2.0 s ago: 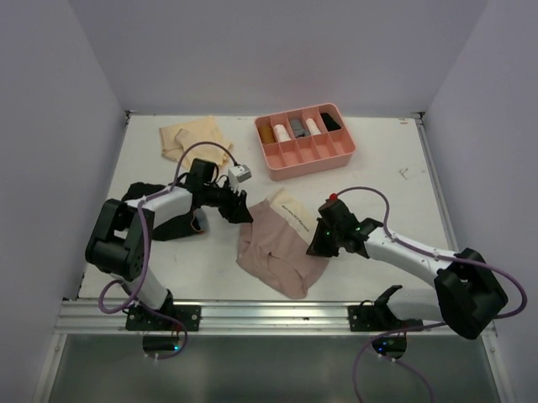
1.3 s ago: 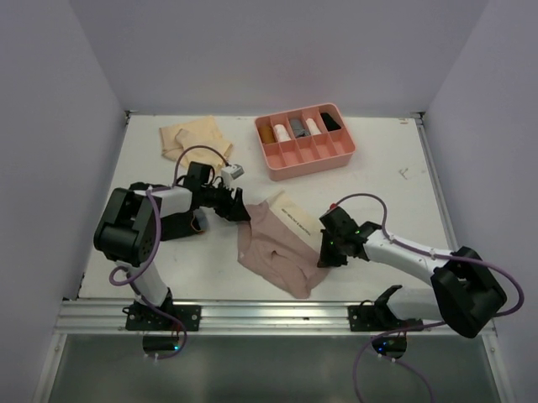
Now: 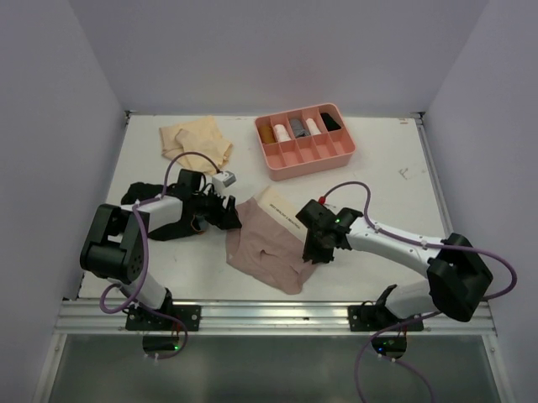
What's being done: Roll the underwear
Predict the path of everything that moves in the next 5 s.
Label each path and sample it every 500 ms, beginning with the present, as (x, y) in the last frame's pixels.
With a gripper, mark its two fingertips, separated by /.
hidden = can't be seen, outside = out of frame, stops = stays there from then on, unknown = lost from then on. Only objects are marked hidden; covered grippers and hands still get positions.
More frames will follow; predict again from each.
robot's left gripper: (230, 218)/(241, 225) (230, 217)/(241, 225) (230, 217)/(241, 225) (230, 217)/(241, 225) (228, 218)/(239, 226) (227, 217)/(237, 229) (239, 185)/(245, 191) (241, 189)/(247, 194) (252, 195)/(258, 199) (257, 198)/(259, 200) (258, 199)/(262, 203)
robot's right gripper: (306, 260)/(312, 261) (302, 265)/(312, 267) (310, 270)/(310, 270) (314, 272)/(314, 272) (321, 278)/(321, 278) (319, 272)/(333, 273) (330, 237)/(342, 240) (335, 242)/(339, 243) (335, 243)/(335, 243) stops

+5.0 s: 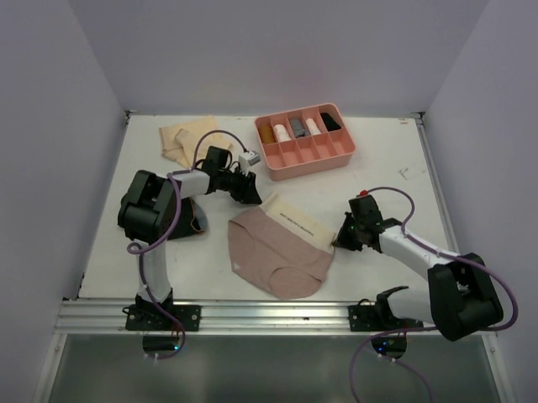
robot's left gripper: (258, 199)/(262, 202) (257, 200)/(261, 203) (257, 203)/(261, 204) (257, 201)/(257, 201) (258, 194)/(264, 199) (240, 195)/(246, 203) (240, 207)/(246, 214) (245, 187)/(253, 195) (247, 198)/(255, 206) stops
robot's right gripper: (335, 244)/(335, 244) (335, 244)/(335, 244) (335, 244)/(335, 244) (337, 251)/(337, 251) (341, 256)/(343, 257) (336, 232)/(337, 232) (329, 253)/(329, 253) (332, 259)/(333, 259) (309, 260)/(309, 260) (289, 280)/(289, 280) (278, 300)/(278, 300)

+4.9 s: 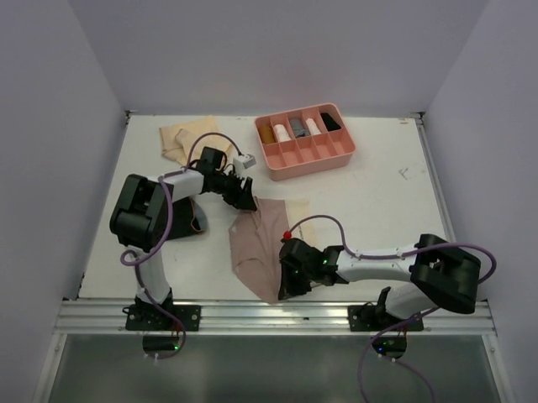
robot's left gripper: (249, 203)/(256, 209) (247, 196)/(255, 204) (238, 200)/(246, 210) (236, 206)/(244, 216) (245, 183)/(252, 193) (255, 181)/(263, 189) (258, 180)/(266, 188) (263, 183)/(268, 188) stops
robot's right gripper: (280, 297)/(280, 297) (278, 272)/(280, 272) (292, 221)/(293, 221) (298, 235)/(299, 235) (292, 202)/(304, 203) (305, 197)/(314, 197) (304, 191)/(315, 190) (304, 192)/(313, 190) (305, 194)/(316, 192) (312, 193)/(322, 194) (310, 195)/(318, 197)

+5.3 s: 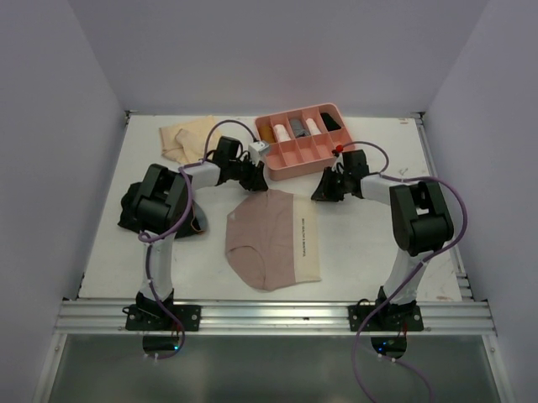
robot's left gripper: (266, 187)/(268, 188) (266, 193)/(266, 193) (263, 194)/(263, 194) (258, 217)/(258, 217) (257, 225)/(257, 225) stops
robot's right gripper: (312, 197)/(315, 198) (314, 195)/(314, 195) (318, 193)/(318, 193) (320, 211)/(320, 211) (304, 226)/(310, 225) (295, 238)/(302, 232) (298, 242)/(305, 234) (302, 244)/(303, 244) (304, 232)/(304, 232) (306, 237)/(307, 236) (302, 232)/(303, 231)

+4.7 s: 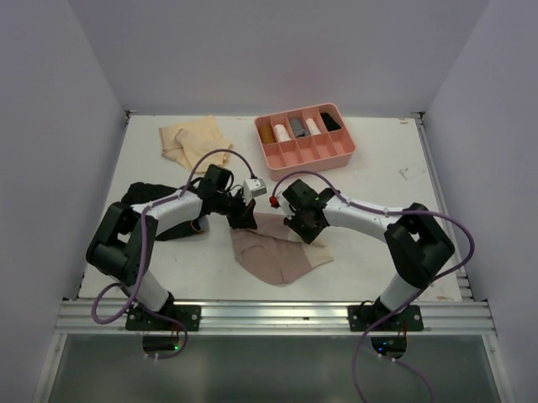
pink underwear with cream waistband: (280, 247) (280, 247) (280, 247) (280, 247) (284, 250) stops
robot's left gripper: (257, 226)/(257, 226) (258, 225)/(258, 225) (258, 225)/(258, 225) (258, 224)/(258, 224) (264, 221)/(264, 221) (272, 252)/(272, 252) (274, 262)/(274, 263) (257, 230)/(264, 243) (243, 209)/(252, 218) (242, 220)/(245, 223) (244, 212)/(247, 213)
robot's right gripper: (306, 241)/(308, 237) (302, 231)/(302, 231) (302, 235)/(305, 231) (308, 229)/(308, 229) (317, 213)/(317, 213) (325, 226)/(325, 226) (327, 238)/(327, 238) (327, 227)/(336, 220) (321, 223)/(328, 220) (306, 207)/(313, 204) (310, 211)/(317, 208)

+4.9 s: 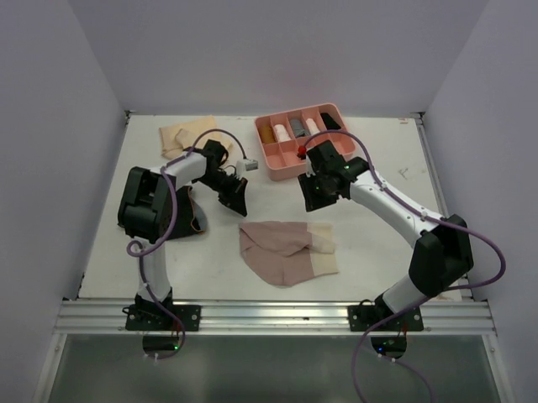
pink underwear with cream waistband: (288, 252) (284, 247) (280, 243) (273, 234) (268, 227) (263, 222) (263, 222) (263, 222) (264, 223) (265, 225) (267, 228)
robot's left gripper: (247, 214)/(247, 214) (246, 220)/(250, 223) (251, 223)/(251, 223) (234, 186)/(236, 187) (233, 184)/(238, 193) (242, 194)/(247, 203) (243, 193)/(248, 202) (244, 190)/(249, 199) (245, 196)/(249, 203) (251, 217)/(255, 227) (259, 217)/(263, 226)
robot's right gripper: (308, 209)/(316, 206) (314, 219)/(322, 217) (314, 226)/(321, 224) (298, 189)/(305, 187) (291, 218)/(296, 217) (294, 231)/(301, 234) (297, 222)/(305, 226) (294, 222)/(302, 226) (298, 224)/(298, 224) (300, 223)/(300, 223) (302, 224)/(302, 224)

